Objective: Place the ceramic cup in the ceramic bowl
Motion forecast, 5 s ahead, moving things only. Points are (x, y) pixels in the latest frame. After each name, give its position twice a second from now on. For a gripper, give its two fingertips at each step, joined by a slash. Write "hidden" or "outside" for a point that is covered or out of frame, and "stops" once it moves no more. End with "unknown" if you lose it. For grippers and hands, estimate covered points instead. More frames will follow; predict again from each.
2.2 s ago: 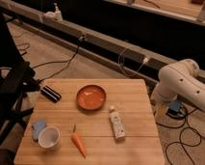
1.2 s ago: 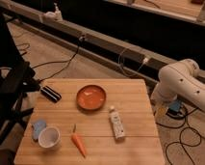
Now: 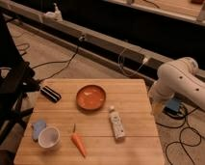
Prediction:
robot's right gripper: (154, 115)/(150, 96) (133, 106)/(132, 88) (114, 102)/(117, 86) (109, 102)/(113, 86) (90, 99)/(96, 85) (80, 109)/(84, 94) (79, 111)/(83, 95) (70, 116)/(73, 100) (57, 124)/(59, 107) (44, 132)/(44, 114) (44, 133)/(44, 115)

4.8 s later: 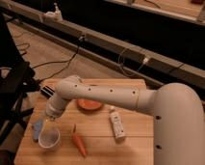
white cup: (49, 138) (49, 138) (50, 139) (49, 138) (54, 132) (71, 119) (77, 115) (83, 109) (95, 94) (96, 90) (95, 95)
robot's right gripper: (44, 133)/(44, 114) (47, 136)/(47, 118) (46, 139)/(47, 125) (47, 132)/(47, 130) (50, 125)/(50, 123) (72, 111)/(72, 109) (80, 107)/(80, 106) (86, 100)/(86, 99) (99, 87)/(100, 86) (101, 83)/(101, 82) (100, 88)/(100, 87)

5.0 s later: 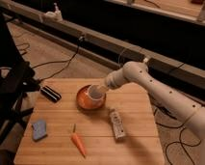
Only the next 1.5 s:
robot's right gripper: (100, 88)/(100, 87) (97, 88)/(99, 85) (94, 92)/(100, 82) (94, 92)/(102, 80)

